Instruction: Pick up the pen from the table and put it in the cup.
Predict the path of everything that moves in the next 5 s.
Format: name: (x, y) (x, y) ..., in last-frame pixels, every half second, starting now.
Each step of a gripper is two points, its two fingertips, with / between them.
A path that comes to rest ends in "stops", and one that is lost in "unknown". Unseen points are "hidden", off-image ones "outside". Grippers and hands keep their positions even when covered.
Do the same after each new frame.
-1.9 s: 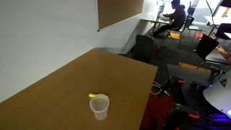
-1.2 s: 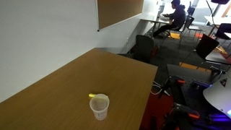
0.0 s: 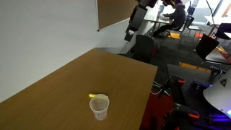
gripper: (127, 34)/(126, 40) (120, 50)/(119, 59) (119, 57)/(119, 67) (120, 59)/(119, 69) (117, 69)/(114, 78) (110, 76)/(107, 84) (109, 81)/(106, 91) (108, 84)/(105, 94) (107, 85)/(105, 95) (106, 86)/(103, 96) (105, 87)/(102, 98)

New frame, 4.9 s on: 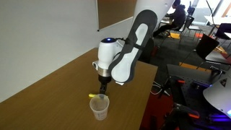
yellow highlighter pen: (99, 96) (99, 96) (99, 96) (99, 96) (99, 95) (98, 94) (99, 87) (103, 79) (108, 76) (110, 72) (108, 69)
gripper: (105, 87)/(102, 98) (104, 89)/(102, 99) (103, 90)/(101, 99) (100, 90)/(98, 99) (98, 93)/(97, 97) (97, 93)/(96, 95) (96, 86)/(96, 88) (102, 76)/(101, 78) (106, 75)/(106, 77) (108, 71)/(108, 73) (107, 67)/(107, 69)

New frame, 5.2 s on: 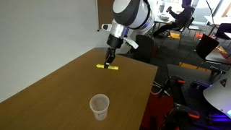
yellow highlighter pen: (107, 67) (104, 69) (100, 70) (97, 72) (101, 73) (98, 78) (94, 82) (94, 85) (96, 88) (95, 91) (97, 96)
gripper: (106, 66)/(106, 68) (101, 69)/(102, 71) (101, 70)/(102, 71) (95, 72)/(97, 73) (99, 74)/(102, 75) (95, 77)/(99, 78) (90, 84)/(94, 85) (92, 85)/(96, 86) (96, 89)/(100, 90) (92, 92)/(97, 93) (95, 96)/(99, 97)

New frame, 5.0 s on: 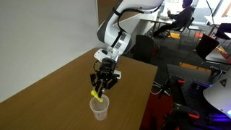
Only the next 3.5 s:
yellow highlighter pen: (97, 96) (99, 100) (102, 104) (103, 106) stops
gripper: (95, 96)/(99, 97) (97, 98)/(101, 99) (94, 99)/(106, 101) (89, 94)/(107, 98) (85, 80)/(104, 87) (85, 62)/(96, 72) (95, 51)/(99, 59) (109, 61)/(110, 68)

